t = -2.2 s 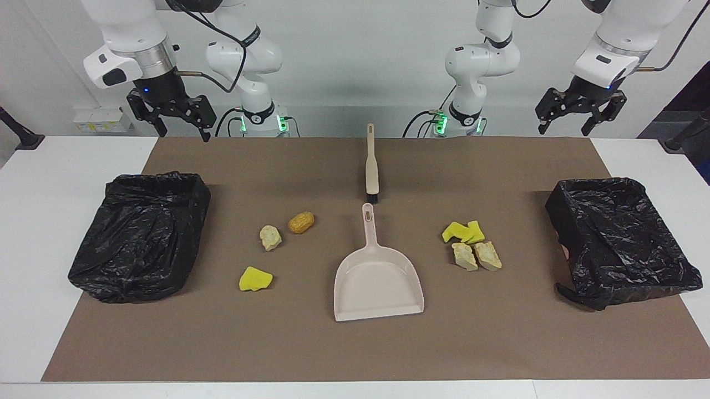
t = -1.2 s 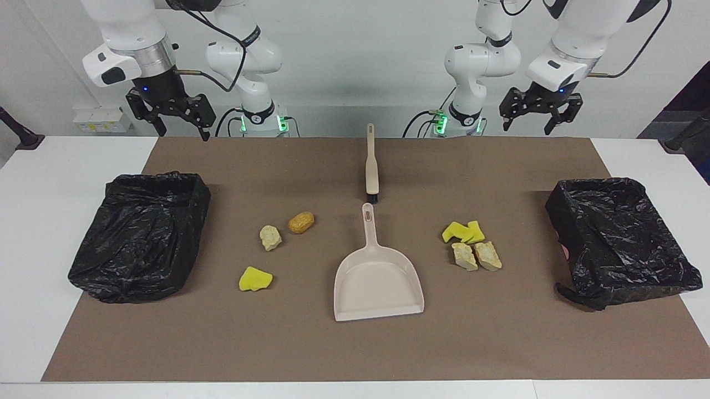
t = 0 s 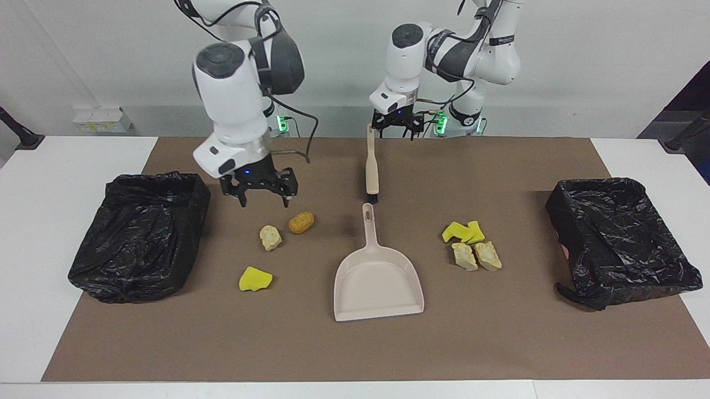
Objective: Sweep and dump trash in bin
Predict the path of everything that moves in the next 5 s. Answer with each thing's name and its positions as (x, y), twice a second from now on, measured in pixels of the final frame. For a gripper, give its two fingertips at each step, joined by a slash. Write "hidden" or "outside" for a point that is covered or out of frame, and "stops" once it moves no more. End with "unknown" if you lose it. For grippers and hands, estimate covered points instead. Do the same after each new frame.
beige dustpan: (378, 276) (378, 276) (378, 276) (378, 276) (378, 276) (380, 277) (384, 279) (389, 273) (386, 258) (379, 237) (375, 228)
beige hand brush: (372, 167) (372, 167) hidden hidden hidden hidden (484, 179) (533, 221) (525, 241) (497, 241) (464, 234)
yellow sponge piece: (456, 232) (456, 232) (456, 232) (456, 232) (456, 232) (456, 232) (456, 232) (456, 232) (456, 232) (451, 230) (425, 223)
yellow sponge piece: (475, 232) (475, 232) (475, 232) (475, 232) (475, 232) (475, 232) (475, 232) (475, 232) (475, 232) (469, 230) (443, 224)
bread chunk: (464, 256) (464, 256) (464, 256) (464, 256) (464, 256) (464, 256) (464, 256) (464, 256) (464, 256) (457, 254) (428, 248)
bread chunk: (487, 256) (487, 256) (487, 256) (487, 256) (487, 256) (487, 256) (487, 256) (487, 256) (487, 256) (478, 253) (448, 246)
robot's left gripper: (381, 137)/(409, 139) (361, 145)/(387, 147) (360, 143)/(384, 145) (368, 144)/(375, 145) (383, 134)/(390, 134) (408, 123)/(416, 123) (466, 142)/(474, 141) (519, 190)/(528, 189) (510, 216)/(518, 215) (482, 210)/(490, 209) (454, 204)/(462, 203)
robot's right gripper: (248, 205)/(286, 206) (325, 239)/(360, 239) (361, 233)/(393, 231) (352, 232)/(379, 228) (357, 229)/(375, 226) (363, 229)/(373, 227) (361, 230)/(371, 227) (345, 233)/(354, 227) (336, 235)/(341, 227) (334, 231)/(334, 222) (331, 228)/(330, 219)

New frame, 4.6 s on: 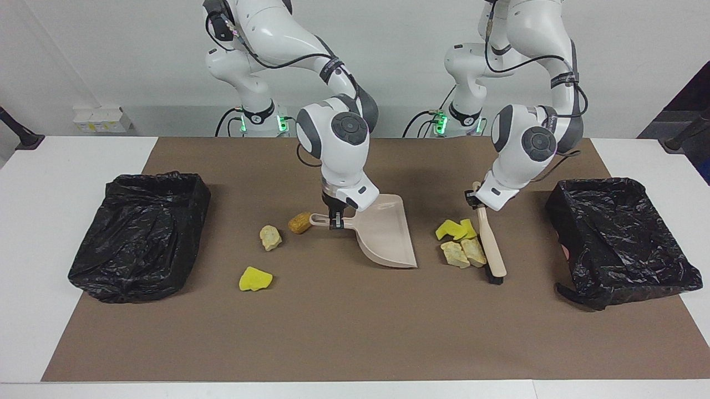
beige dustpan: (377, 231) (374, 226) (373, 226) (367, 230) (366, 231) (368, 231) (368, 232) (365, 233) (360, 236) (341, 239) (280, 228)
beige hand brush: (489, 238) (454, 232) (419, 220) (442, 212) (439, 193) (415, 189) (403, 190) (408, 179) (399, 166) (395, 166) (394, 171)
yellow sponge piece: (449, 229) (416, 220) (395, 199) (380, 201) (377, 204) (376, 207) (370, 215) (363, 221) (359, 224) (341, 226) (282, 215)
yellow sponge piece: (467, 229) (434, 222) (404, 209) (397, 211) (395, 213) (391, 214) (390, 220) (389, 226) (386, 231) (369, 234) (307, 221)
bread chunk: (454, 254) (418, 245) (384, 239) (375, 239) (373, 240) (375, 241) (375, 244) (371, 247) (365, 252) (343, 254) (281, 243)
bread chunk: (474, 252) (437, 243) (401, 232) (393, 234) (392, 235) (393, 236) (394, 242) (392, 248) (386, 254) (366, 258) (303, 245)
robot's left gripper: (473, 207)/(481, 207) (444, 201)/(452, 201) (408, 188)/(416, 189) (426, 179)/(434, 178) (429, 158)/(437, 157) (401, 158)/(408, 158) (389, 159)/(396, 159) (400, 148)/(408, 148) (392, 130)/(399, 130) (386, 139)/(394, 139) (383, 148)/(390, 147)
robot's right gripper: (333, 229)/(332, 220) (330, 229)/(329, 220) (329, 230)/(328, 221) (323, 233)/(322, 224) (322, 234)/(320, 225) (324, 233)/(323, 223) (324, 233)/(323, 223) (322, 234)/(321, 224) (315, 236)/(315, 227) (293, 234)/(295, 224) (228, 224)/(231, 215)

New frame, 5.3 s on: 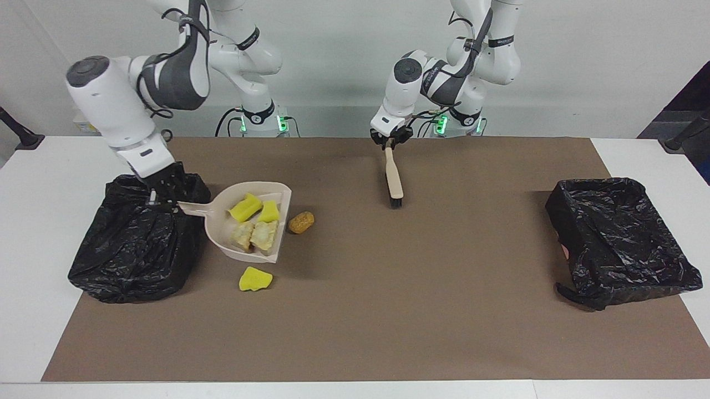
beige dustpan: (243, 219) (164, 187) (125, 179) (111, 196) (114, 211) (106, 208) (93, 197) (92, 191) (102, 191) (132, 209) (196, 257)
yellow sponge piece: (245, 207) (167, 176) (128, 168) (118, 183) (127, 206) (130, 212) (134, 211) (143, 218) (145, 218) hidden hidden
yellow sponge piece: (268, 212) (188, 177) (150, 171) (141, 189) (153, 207) (159, 213) (158, 214) (160, 215) (160, 215) (160, 215) hidden
bread chunk: (243, 235) (160, 200) (116, 191) (105, 209) (130, 230) (148, 239) (148, 239) (148, 239) (148, 239) (148, 239) hidden
bread chunk: (264, 236) (183, 197) (142, 191) (131, 211) (152, 231) (166, 237) (166, 237) (166, 237) (166, 237) (166, 237) hidden
robot's left gripper: (382, 149)/(391, 148) (383, 155)/(408, 153) (426, 164)/(455, 163) (484, 170)/(515, 171) (520, 149)/(554, 151) (549, 124)/(588, 123) (545, 129)/(583, 130) stops
robot's right gripper: (183, 216)/(187, 206) (99, 183)/(104, 175) (54, 164)/(61, 156) (39, 174)/(47, 165) (49, 184)/(58, 175) (49, 174)/(58, 165) (34, 151)/(44, 142) (28, 145)/(38, 137) (26, 135)/(39, 127) (65, 151)/(79, 146) (159, 200)/(172, 195)

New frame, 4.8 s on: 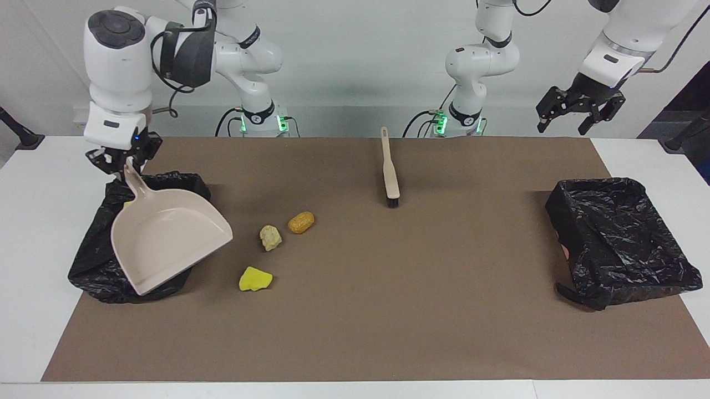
beige dustpan: (165, 235) (239, 289) (303, 315) (371, 303) (407, 291) stops
robot's left gripper: (543, 130)/(581, 131) (543, 130)/(581, 131) (543, 130)/(581, 131) (543, 130)/(581, 131) (543, 130)/(581, 131) (543, 130)/(581, 131) (543, 130)/(581, 131) (543, 130)/(581, 131) (540, 129)/(578, 131) (504, 148)/(541, 150) (445, 208)/(480, 210)
robot's right gripper: (121, 178)/(135, 173) (212, 228)/(225, 224) (287, 249)/(300, 247) (354, 246)/(366, 246) (392, 236)/(404, 235) (396, 236)/(406, 235) (389, 237)/(408, 235) (382, 206)/(410, 204) (383, 159)/(413, 158) (374, 144)/(399, 143) (378, 141)/(401, 140)

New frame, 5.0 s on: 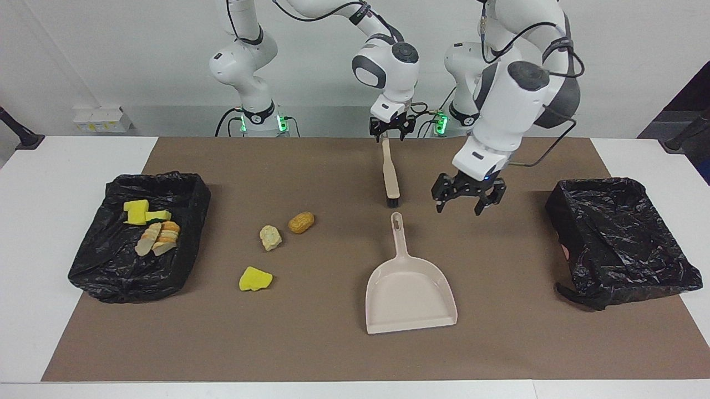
beige dustpan: (408, 288) (408, 288) (408, 288) (410, 289) (417, 294) (417, 269) (412, 236) (404, 220) (396, 216) stops
beige hand brush: (389, 172) (389, 172) (390, 171) (385, 169) (364, 168) (332, 181) (297, 196) (273, 208) (259, 214) (252, 216) (263, 216)
robot's left gripper: (441, 210)/(476, 212) (398, 241)/(432, 243) (381, 231)/(412, 232) (394, 232)/(404, 232) (419, 234)/(430, 237) (450, 216)/(460, 223) (460, 195)/(467, 203) (448, 186)/(454, 193) (439, 184)/(444, 191) stops
robot's right gripper: (379, 141)/(401, 140) (379, 143)/(395, 142) (384, 142)/(391, 142) (385, 140)/(393, 139) (372, 130)/(379, 131) (346, 149)/(354, 152) (309, 161)/(317, 165) (286, 170)/(294, 173) (273, 176)/(281, 178) (247, 181)/(256, 181) (264, 178)/(273, 178)

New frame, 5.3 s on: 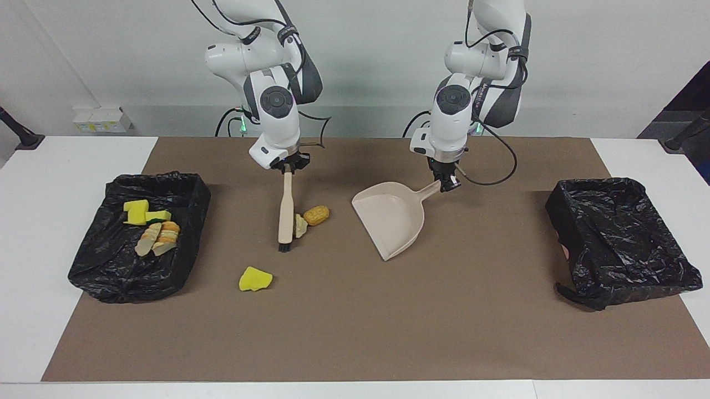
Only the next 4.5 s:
beige hand brush: (286, 211) (301, 207) (327, 198) (353, 188) (371, 184) (339, 214) (266, 261) (236, 275) (258, 272) (303, 257)
golden brown nugget: (316, 215) (328, 211) (343, 204) (355, 202) (362, 203) stops
small pale food lump: (298, 226) (313, 225) (337, 221) (360, 219) (376, 218) stops
yellow sponge piece: (255, 279) (255, 279) (255, 279) (255, 279) (255, 279) (255, 279) (255, 279) (255, 279) (279, 274) (325, 262)
robot's right gripper: (284, 173)/(292, 173) (303, 169)/(311, 170) (333, 161)/(341, 162) (355, 149)/(363, 149) (374, 143)/(382, 142) (345, 170)/(353, 169) (259, 219)/(269, 219) (221, 231)/(231, 230) (246, 230)/(255, 228) (286, 217)/(295, 215)

